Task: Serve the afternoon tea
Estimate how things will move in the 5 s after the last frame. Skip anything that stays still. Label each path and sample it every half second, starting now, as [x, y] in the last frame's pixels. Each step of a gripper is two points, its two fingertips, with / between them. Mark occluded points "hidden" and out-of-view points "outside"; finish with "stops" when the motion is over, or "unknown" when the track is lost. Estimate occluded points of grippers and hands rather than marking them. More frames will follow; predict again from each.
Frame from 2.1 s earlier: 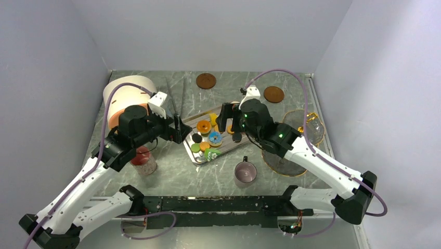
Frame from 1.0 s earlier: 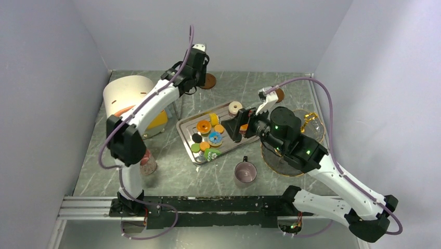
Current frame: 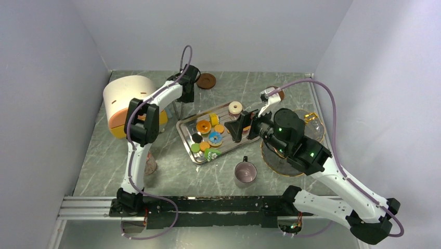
metal tongs: [177, 98] [180, 98] [183, 98] [184, 98] [186, 98] [186, 97] [186, 97] [186, 97] [186, 97] [186, 89] [188, 85]
robot's left gripper: [181, 102]/[189, 102] [185, 99]/[189, 100] [187, 101]/[190, 102] [191, 100]/[193, 100] [185, 96]/[198, 99] [179, 93]/[195, 93] [178, 96]/[194, 96] [178, 98]/[192, 98] [182, 98]/[191, 98] [183, 92]/[191, 92] [184, 86]/[192, 87]

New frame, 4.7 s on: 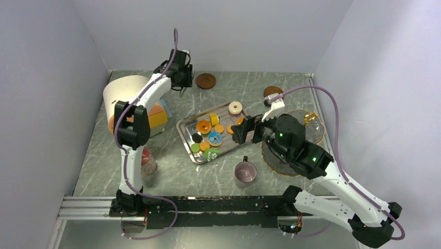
metal tongs: [186, 82] [190, 87] [194, 104] [198, 127] [197, 128] [196, 128] [194, 129] [194, 131] [193, 132] [192, 126] [202, 115]
orange glazed donut: [204, 127] [204, 127] [204, 127] [204, 127] [204, 127] [204, 127] [204, 127] [204, 127] [204, 126] [204, 118] [217, 104]
robot's left gripper: [184, 85]/[192, 86] [184, 86]/[193, 87] [195, 111]/[203, 115] [194, 126]/[202, 130] [195, 126]/[203, 130] [191, 125]/[201, 129] [188, 130]/[199, 135] [187, 131]/[199, 136] [187, 131]/[198, 136] [188, 128]/[197, 132] [197, 116]/[204, 119]
robot's right gripper: [232, 126]/[252, 119] [232, 128]/[251, 121] [234, 128]/[253, 121] [242, 125]/[262, 118] [244, 125]/[264, 119] [246, 125]/[266, 119] [246, 126]/[266, 120] [246, 126]/[266, 120] [246, 127]/[266, 121] [246, 126]/[266, 120] [247, 120]/[267, 114]

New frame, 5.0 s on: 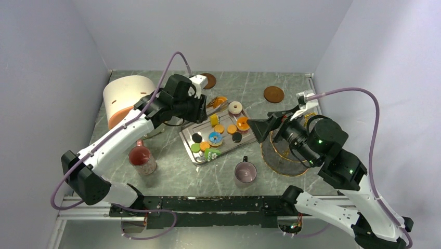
metal tongs: [203, 114] [239, 115] [248, 120] [255, 124] [260, 127] [260, 125] [260, 123] [251, 121] [228, 116] [214, 118] [209, 125]
orange glazed donut: [218, 102] [266, 100] [273, 107] [281, 113] [285, 117] [286, 118] [286, 119] [287, 120] stops
robot's left gripper: [200, 115]/[207, 118] [236, 115]/[243, 119] [255, 124]/[261, 128] [263, 128]/[268, 133] [264, 126]/[271, 132] [264, 125]/[272, 131] [263, 124]/[272, 131] [258, 116]/[267, 122] [228, 107]/[238, 110] [207, 118]/[216, 121] [203, 126]/[212, 129]
robot's right gripper: [248, 119]/[267, 112] [258, 115]/[276, 107] [262, 116]/[279, 108] [262, 116]/[279, 108] [262, 116]/[279, 109] [262, 116]/[280, 109] [263, 116]/[280, 109] [262, 117]/[280, 110] stops

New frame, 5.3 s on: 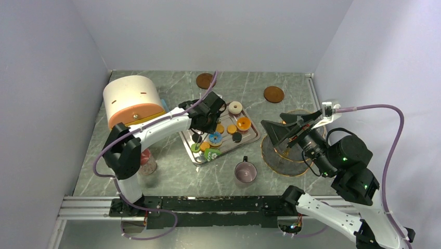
metal tongs: [206, 130] [208, 123] [208, 122] [209, 123] [199, 106] [190, 97] [182, 93] [181, 97] stops
robot's left gripper: [203, 128]/[212, 131] [205, 124]/[213, 127] [205, 123]/[214, 127] [205, 123]/[213, 126] [199, 111]/[207, 113] [188, 95]/[195, 95] [180, 95]/[186, 95] [180, 100]/[188, 100] stops

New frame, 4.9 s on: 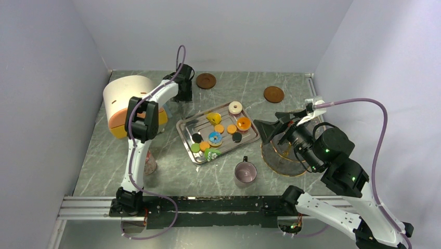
metal tongs: [183, 100] [183, 98] [184, 84] [192, 98] [201, 115] [205, 120] [206, 122] [205, 125] [206, 121] [216, 113] [237, 117]
yellow cake piece: [214, 118] [214, 118] [214, 118] [214, 118] [215, 118] [216, 119] [216, 119] [216, 119] [219, 115] [239, 104] [261, 98]
robot's left gripper: [179, 102]/[189, 102] [181, 99]/[188, 99] [183, 88]/[190, 89] [190, 101]/[199, 103] [201, 116]/[209, 119] [203, 121]/[211, 125] [204, 122]/[211, 126] [203, 124]/[210, 128] [204, 123]/[209, 126] [216, 112]/[221, 113] [240, 119]/[244, 121]

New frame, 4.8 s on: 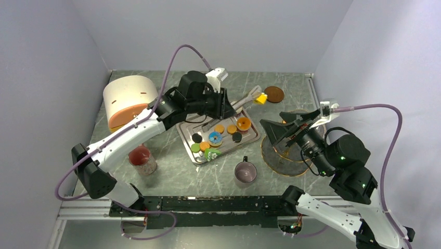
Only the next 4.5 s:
metal tongs: [232, 109] [247, 134] [257, 144] [264, 145] [270, 145] [272, 145] [273, 146] [268, 145] [248, 144] [219, 138]
robot's left gripper: [233, 113]/[236, 114] [249, 131]/[252, 134] [265, 152]/[268, 155] [272, 147]/[275, 150] [274, 145]/[278, 148] [275, 144]/[281, 149] [278, 144]/[284, 150] [274, 146]/[279, 150] [250, 143]/[256, 148] [215, 137]/[223, 140]
robot's right gripper: [262, 119]/[280, 112] [266, 116]/[282, 108] [270, 116]/[284, 107] [275, 116]/[289, 107] [276, 115]/[290, 107] [279, 116]/[293, 108] [282, 117]/[296, 109] [282, 117]/[296, 109] stops

